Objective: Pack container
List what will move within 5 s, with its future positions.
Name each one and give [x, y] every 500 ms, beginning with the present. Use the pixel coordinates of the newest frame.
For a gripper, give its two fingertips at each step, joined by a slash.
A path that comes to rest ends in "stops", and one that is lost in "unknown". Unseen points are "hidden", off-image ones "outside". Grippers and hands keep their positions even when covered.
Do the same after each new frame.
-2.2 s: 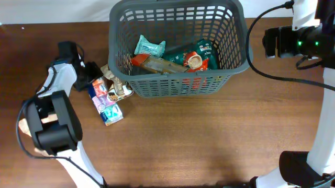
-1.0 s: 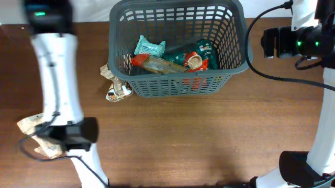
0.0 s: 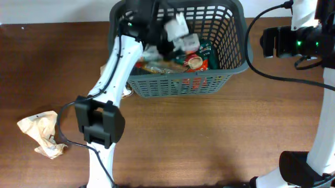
multicolour Kleenex tissue pack: [166, 49] [164, 46] [163, 45] [163, 45] [163, 45] [163, 45] [163, 45] [163, 45] [165, 44] [168, 43] [170, 43]
beige paper pouch: [42, 134] hidden [42, 134] [42, 134] [42, 134] [42, 134] [43, 131] [44, 124] [75, 50] hidden hidden
robot's left gripper: [178, 23]/[187, 48] [38, 1]/[72, 4] [37, 83]/[63, 76] [42, 148]/[71, 137] [37, 156]/[65, 144] [34, 148]/[55, 133] [45, 145]/[62, 135] [50, 128]/[50, 128] [92, 43]/[92, 43] outside [182, 18]/[182, 18]
robot's right gripper: [262, 41]/[297, 37] [262, 39]/[297, 34] [261, 32]/[297, 27] [258, 24]/[293, 19] [256, 26]/[289, 22] [271, 27]/[305, 26] stops

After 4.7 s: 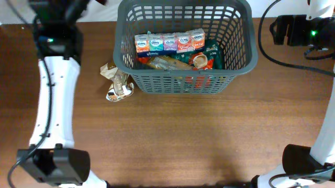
brown and white snack bag: [117, 83] [117, 83] [117, 83] [117, 83] [117, 83] [117, 83] [117, 83] [119, 83] [88, 53] [76, 20] [156, 14]
robot's left gripper: outside [185, 45]/[187, 48] [166, 7]/[175, 15] [74, 39]/[83, 38] [108, 60]/[116, 56] [106, 72]/[118, 67] [114, 81]/[131, 78] [120, 88]/[130, 86] [114, 81]/[116, 80] outside [180, 13]/[182, 15]

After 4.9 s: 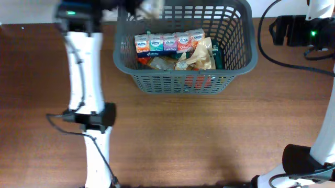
brown and white snack bag: [150, 5] [177, 51] [164, 56] [160, 63] stops
robot's left gripper: outside [175, 63]/[178, 67] [158, 16]/[176, 38] [47, 6]/[102, 28] outside/[19, 143] outside/[27, 167] outside/[40, 156] stops
robot's right gripper: [271, 28]/[304, 27] [270, 28]/[303, 27] [267, 28]/[300, 26] [273, 32]/[308, 28] [297, 115]/outside outside outside outside outside [285, 133]/outside [245, 108]/[277, 103]

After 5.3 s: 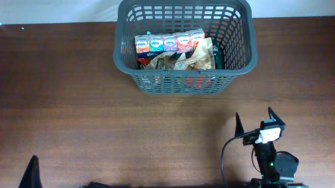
robot's left gripper: outside/[40, 156] outside/[40, 156] outside/[40, 156] outside/[41, 179] [42, 133]/[81, 126] [73, 113]/[103, 109] [82, 120]/[109, 115] stops

